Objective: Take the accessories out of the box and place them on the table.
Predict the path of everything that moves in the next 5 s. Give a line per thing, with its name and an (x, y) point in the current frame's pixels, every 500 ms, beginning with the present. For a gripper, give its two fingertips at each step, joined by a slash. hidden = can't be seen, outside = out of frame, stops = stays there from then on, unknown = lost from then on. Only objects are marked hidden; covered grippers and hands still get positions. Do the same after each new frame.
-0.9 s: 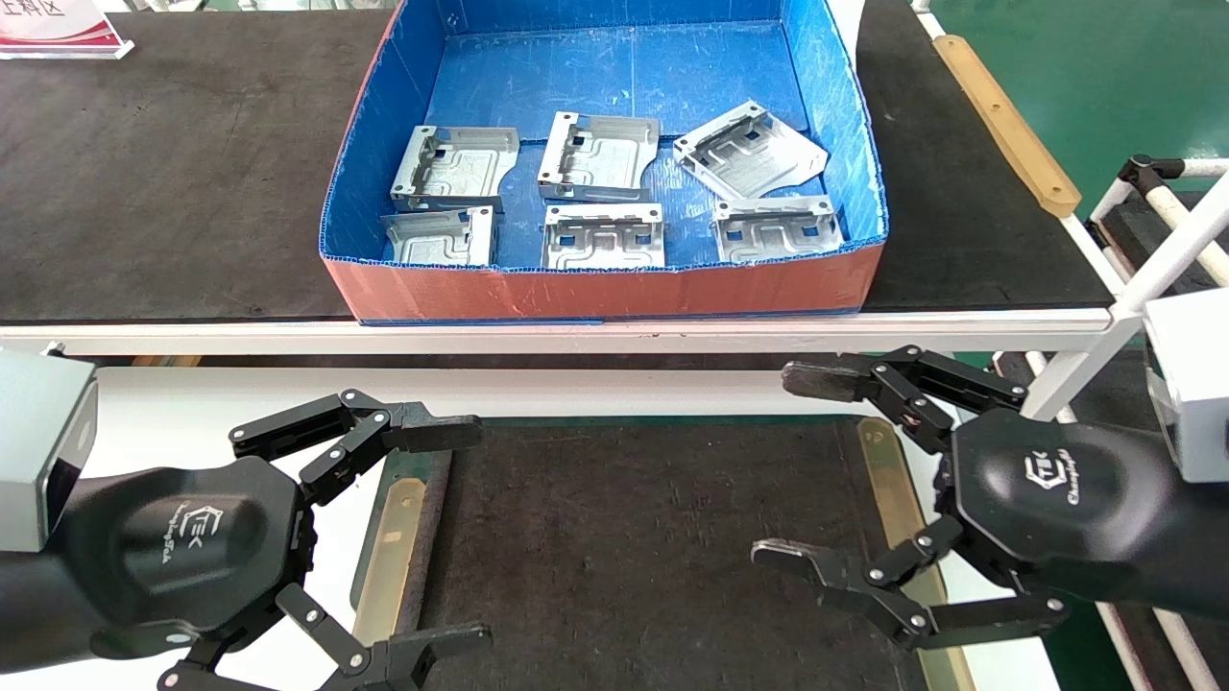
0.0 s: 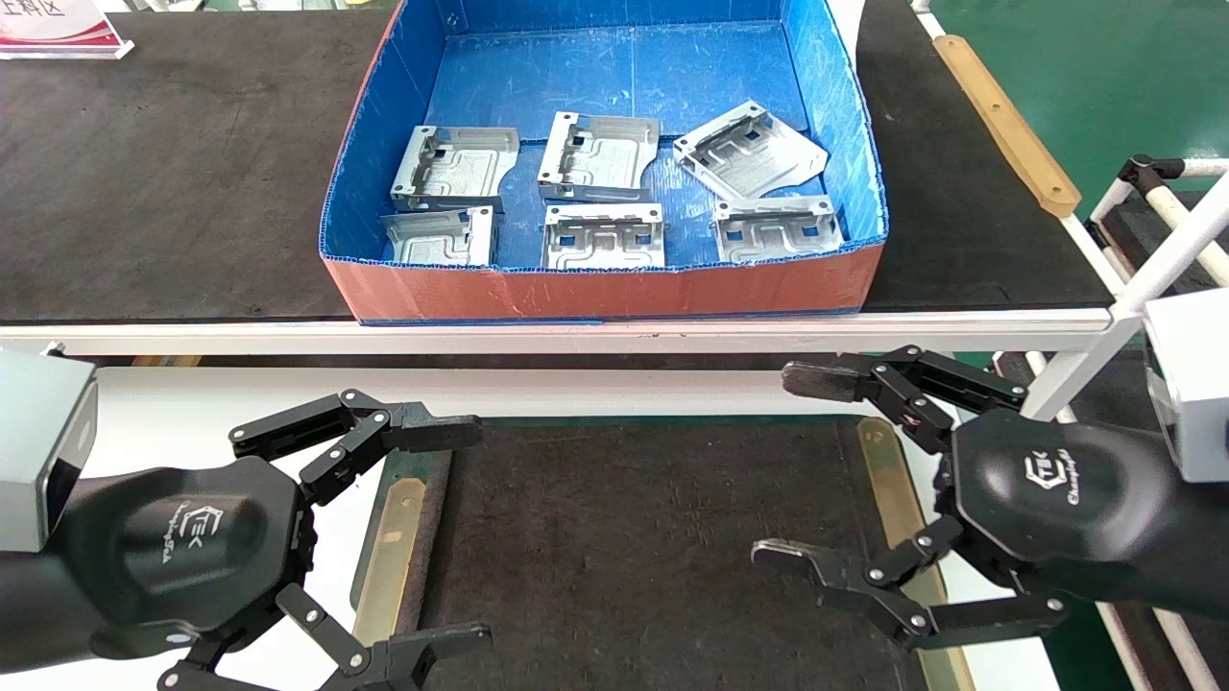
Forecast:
silver metal bracket: (599, 155) (599, 155) (599, 155) (599, 155) (599, 155) (599, 155) (600, 155) (601, 155) (600, 155) (592, 151) (586, 89)
robot's left gripper: (468, 571)/(461, 420) (521, 459)/(491, 354) (559, 300)/(509, 232) (557, 162)/(496, 116) (570, 122)/(506, 85) (571, 143)/(509, 110) (559, 161)/(497, 129) (559, 161)/(499, 129) (557, 156)/(509, 130) (543, 141)/(521, 130) (527, 71)/(517, 65)
robot's right gripper: (811, 527)/(824, 396) (811, 527)/(824, 396) (811, 527)/(824, 396) (811, 527)/(824, 396) (811, 527)/(824, 396) (811, 527)/(824, 396) (811, 527)/(824, 396) (808, 523)/(822, 398) (797, 503)/(809, 409) (788, 471)/(793, 433) (787, 456)/(789, 447)

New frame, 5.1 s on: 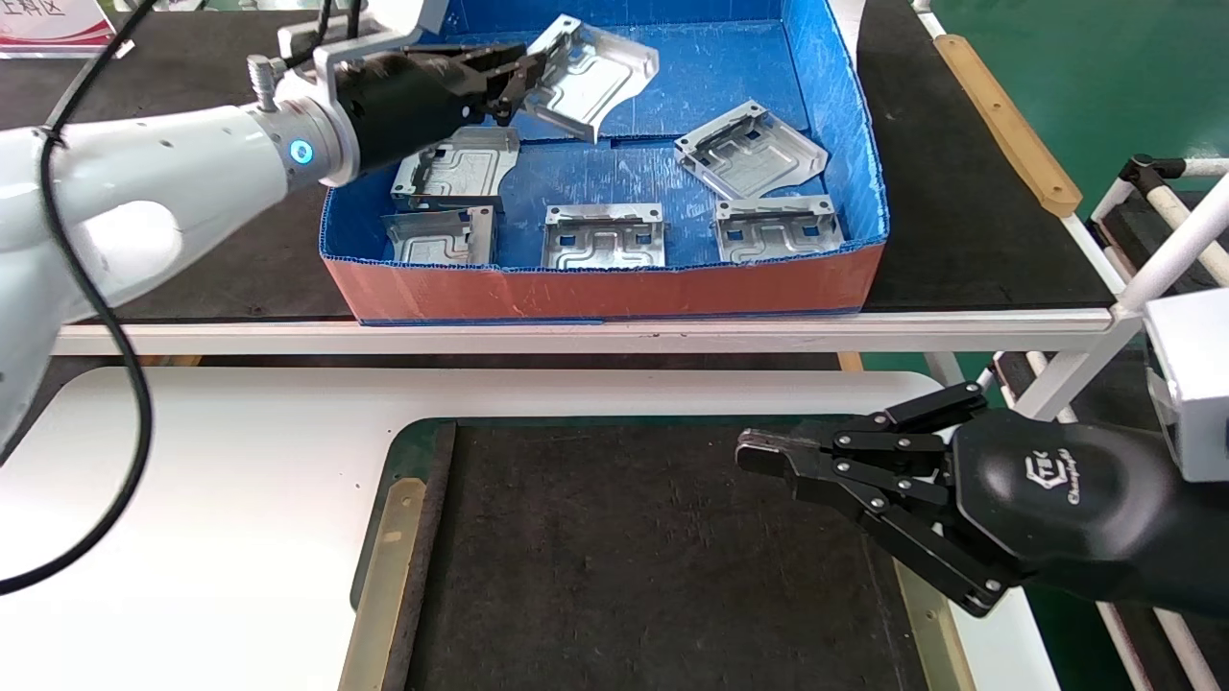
silver metal bracket: (586, 77) (622, 115) (598, 237) (594, 414) (709, 500) (763, 502) (779, 502) (797, 521) stops
robot's left gripper: (529, 62)/(519, 56) (563, 67)/(555, 56) (541, 167)/(535, 153) (560, 347)/(558, 333) (677, 426)/(674, 414) (715, 442)/(712, 431) (738, 451)/(736, 440) (763, 471)/(761, 460) (767, 479)/(764, 465) (766, 487)/(759, 454) (751, 492)/(729, 428)
robot's right gripper: (787, 455)/(789, 447) (787, 462)/(790, 441) (791, 487)/(800, 420) (804, 515)/(816, 402) (811, 526)/(824, 396) stops

